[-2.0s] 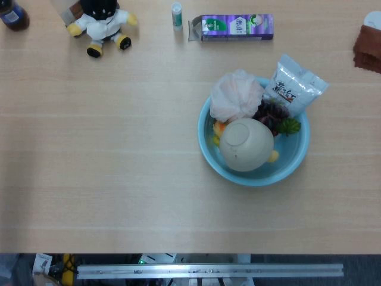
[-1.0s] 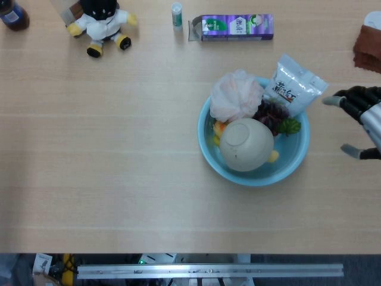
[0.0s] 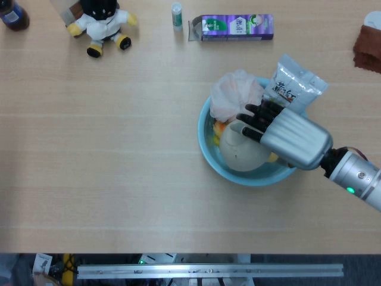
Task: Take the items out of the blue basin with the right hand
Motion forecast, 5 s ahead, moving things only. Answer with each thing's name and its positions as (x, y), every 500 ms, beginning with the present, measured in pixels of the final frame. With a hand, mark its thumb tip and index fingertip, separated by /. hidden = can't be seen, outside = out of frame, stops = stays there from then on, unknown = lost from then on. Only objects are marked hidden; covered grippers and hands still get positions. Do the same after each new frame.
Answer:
beige bowl: (246, 145) (246, 145) (246, 143) (242, 140) (236, 132) (233, 104) (263, 63) (271, 36) (254, 46) (254, 54) (254, 66)
right five-fingered robot hand: (277, 160)/(230, 127) (269, 159)/(228, 130) (266, 157)/(228, 129) (262, 151)/(226, 123) (257, 142)/(223, 115) (259, 111)/(226, 89) (283, 81)/(261, 45) (284, 56)/(268, 20) (266, 61)/(249, 28) (266, 68)/(251, 35) (268, 76)/(255, 45)

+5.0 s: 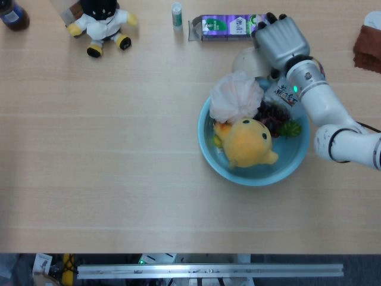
beige bowl: (254, 66) (254, 51) (254, 54) (254, 54) (254, 54) (254, 54) (254, 54) (254, 54) (253, 54) stops
pink bath pouf: (236, 97) (237, 98) (237, 98) (237, 98) (236, 101) (236, 103) (236, 91) (251, 43) (257, 35) (254, 52) (254, 52)
right five-fingered robot hand: (268, 76)/(255, 45) (269, 77)/(245, 32) (269, 94)/(230, 49) (273, 113)/(233, 72) (257, 117)/(218, 80) (255, 116)/(226, 92) (258, 104)/(235, 78) (275, 62)/(259, 34) (276, 47)/(259, 11) (268, 69)/(237, 10) (289, 115)/(249, 62)

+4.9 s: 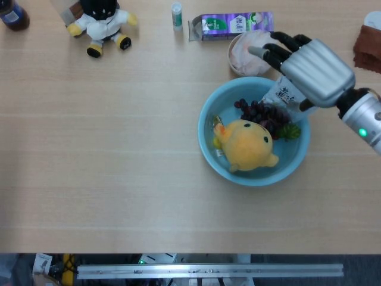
yellow plush toy: (246, 145) (246, 145) (246, 145) (246, 145) (246, 146) (241, 138) (225, 104) (208, 75) (195, 55) (191, 50) (193, 57)
bunch of dark purple grapes: (268, 120) (268, 120) (268, 120) (268, 120) (268, 120) (263, 126) (249, 146) stops
right five-fingered robot hand: (287, 105)/(248, 49) (299, 154)/(250, 110) (285, 160)/(230, 123) (275, 162)/(221, 126) (267, 165)/(217, 133) (261, 151)/(232, 129) (249, 121)/(220, 92) (227, 94)/(202, 63) (207, 74)/(186, 41) (197, 66)/(171, 22) (201, 66)/(167, 7)

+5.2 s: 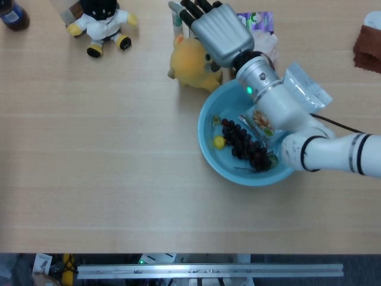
silver snack bag: (286, 104) (286, 104) (286, 104) (286, 104) (286, 104) (285, 104) (277, 104) (262, 105) (254, 106) (250, 102) (237, 80)
bunch of dark purple grapes: (249, 146) (249, 146) (249, 146) (249, 146) (249, 146) (249, 146) (248, 147) (244, 148) (241, 150) stops
right five-fingered robot hand: (205, 67)/(168, 4) (249, 82)/(209, 32) (303, 100)/(267, 63) (328, 107)/(289, 69) (332, 113)/(289, 77) (319, 115)/(278, 86) (298, 115)/(260, 88) (279, 117)/(248, 98) (270, 119)/(243, 107) (269, 114)/(247, 105) (259, 92)/(239, 81)

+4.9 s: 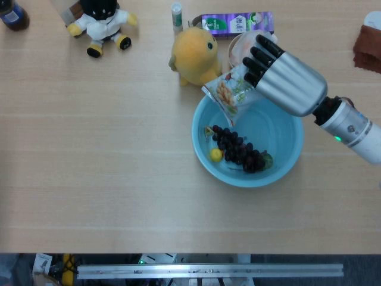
silver snack bag: (245, 81) (204, 77) (177, 88) (188, 94) stops
right five-fingered robot hand: (268, 93)/(248, 83) (225, 88)/(204, 76) (181, 100)/(160, 83) (173, 108)/(118, 66) (202, 108)/(167, 84) (243, 145)/(211, 130) (251, 151)/(224, 139) (251, 156)/(223, 140) (250, 159)/(223, 142) (248, 160)/(223, 142) (242, 162)/(218, 143)

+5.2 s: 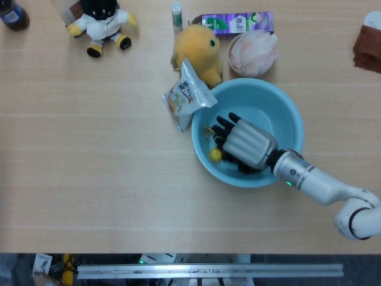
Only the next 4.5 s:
bunch of dark purple grapes: (239, 151) (238, 152) (238, 152) (236, 152) (235, 152) (232, 148) (210, 130) (171, 135) (160, 130) (158, 129)
right five-fingered robot hand: (240, 162)/(217, 144) (237, 162)/(218, 145) (236, 161)/(221, 146) (235, 160)/(221, 146) (235, 159)/(221, 145) (237, 155)/(220, 143) (224, 139)/(203, 121) (181, 139)/(161, 124) (176, 135)/(140, 104) (236, 104)/(210, 72)

